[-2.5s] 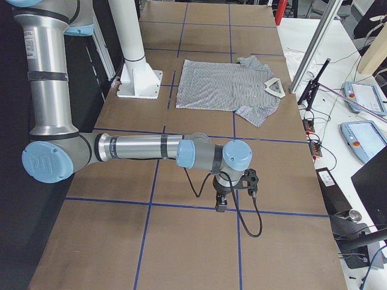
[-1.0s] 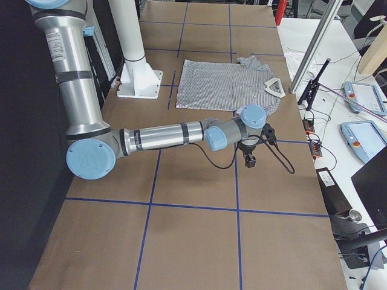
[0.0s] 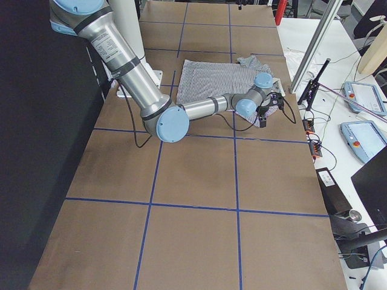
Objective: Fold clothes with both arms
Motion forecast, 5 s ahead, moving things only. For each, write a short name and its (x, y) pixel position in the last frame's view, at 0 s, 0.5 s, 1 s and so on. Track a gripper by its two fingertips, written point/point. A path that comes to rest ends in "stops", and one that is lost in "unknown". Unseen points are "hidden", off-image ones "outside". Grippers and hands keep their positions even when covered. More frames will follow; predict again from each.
robot's left gripper: (244, 7)/(240, 12) (245, 7)/(240, 11) (245, 7)/(241, 11) (245, 7)/(241, 11) (245, 7)/(241, 11) (245, 7)/(241, 11) (245, 7)/(241, 11) (245, 7)/(241, 11) (245, 7)/(241, 11) (246, 8)/(242, 12) (249, 22)/(247, 26)
robot's right gripper: (259, 114)/(261, 127) (258, 117)/(261, 128) (256, 119)/(258, 130) (255, 121)/(257, 131) (256, 123)/(257, 128) (258, 120)/(258, 121) (260, 105)/(260, 105) (255, 94)/(256, 94) (254, 91)/(254, 92) (254, 90)/(256, 95) (255, 86)/(258, 96)

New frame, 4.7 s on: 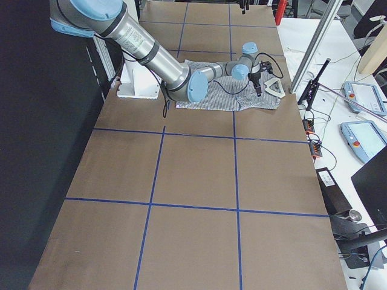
robot's left gripper: (247, 12)/(244, 16) (249, 31)/(248, 36) (252, 47)/(252, 53) (253, 53)/(254, 59) (255, 54)/(256, 60) (254, 55)/(255, 61) (254, 56)/(255, 62) (255, 60)/(256, 60) (254, 60)/(254, 60) (254, 72)/(254, 72) (257, 73)/(258, 74)
robot's right gripper: (255, 88)/(259, 96) (250, 86)/(252, 97) (241, 87)/(241, 98) stops

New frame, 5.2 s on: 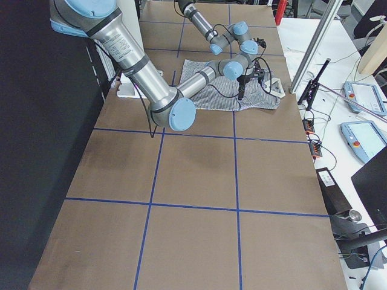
robot's left gripper: (257, 72)/(259, 75) (249, 69)/(252, 73) (234, 54)/(234, 59) (227, 46)/(227, 52) (227, 46)/(226, 52) (227, 46)/(226, 52) (227, 47)/(226, 52) (227, 47)/(226, 52) (226, 47)/(226, 53) (210, 48)/(212, 53) (188, 56)/(192, 61)
robot's right gripper: (240, 89)/(239, 100) (237, 90)/(235, 101) (214, 90)/(211, 101) (187, 96)/(182, 107) (179, 100)/(174, 110) (178, 102)/(174, 111) (177, 105)/(175, 109) (177, 105)/(176, 107) (177, 105)/(177, 105) (178, 102)/(178, 103) (180, 102)/(180, 102)

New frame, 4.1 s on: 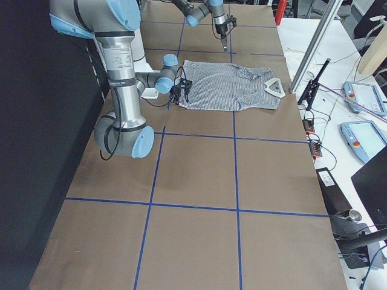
striped polo shirt: (229, 87) (229, 87) (230, 87) (230, 87) (230, 87) (230, 87) (230, 86) (221, 86) (213, 85) (208, 84) (210, 84)
robot's left gripper: (225, 47)/(225, 52) (202, 50)/(205, 54) (184, 58)/(188, 63) (182, 60)/(186, 66) (183, 61)/(186, 66) (184, 62)/(186, 65) (185, 63)/(186, 63) (185, 61)/(185, 61) (173, 60)/(174, 61) (159, 51)/(159, 51) (177, 46)/(177, 47)
robot's right gripper: (178, 104)/(177, 105) (179, 102)/(178, 102) (180, 102)/(180, 102) (180, 102)/(180, 102) (180, 102)/(180, 102) (180, 102)/(180, 102) (180, 102)/(180, 103) (180, 101)/(180, 101) (172, 98)/(171, 98) (159, 93)/(159, 93) (182, 84)/(182, 84)

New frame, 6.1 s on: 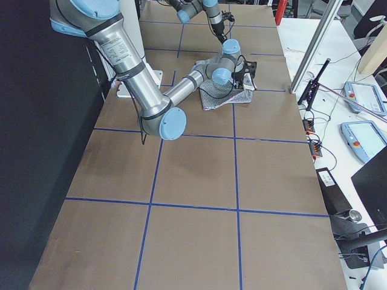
robot's left gripper: (225, 48)/(225, 49) (236, 53)/(236, 54) (237, 54)/(237, 54) (237, 54)/(238, 55) (234, 51)/(240, 55) (234, 50)/(240, 54) (231, 49)/(237, 53) stops
robot's right gripper: (242, 88)/(242, 89) (245, 95)/(245, 95) (249, 96)/(249, 96) (250, 94)/(250, 95) (250, 92)/(249, 97) (243, 87)/(240, 99) (220, 92)/(217, 103) (212, 99)/(209, 109) (210, 104)/(208, 112) (209, 108)/(209, 109) (207, 107)/(207, 107)

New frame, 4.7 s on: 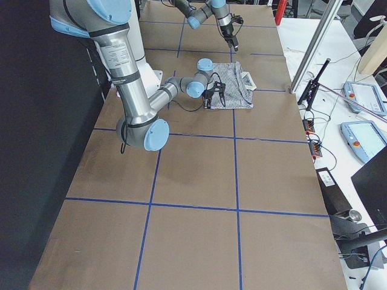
striped polo shirt: (227, 86) (220, 90) (207, 97) (194, 102) (194, 103) (193, 104) (193, 105) (193, 105) (193, 104) (200, 99) (207, 94)
robot's left gripper: (231, 49)/(236, 52) (231, 49)/(236, 52) (228, 50)/(234, 54) (224, 52)/(229, 55) (205, 59)/(211, 63) (185, 68)/(191, 73) (184, 71)/(190, 75) (186, 71)/(192, 75) (192, 72)/(192, 72) (204, 67)/(204, 67) (228, 66)/(229, 67)
robot's right gripper: (209, 108)/(209, 108) (202, 107)/(202, 107) (177, 110)/(177, 111) (158, 110)/(157, 111) (173, 92)/(169, 100) (186, 81)/(180, 93) (187, 81)/(181, 92) stops

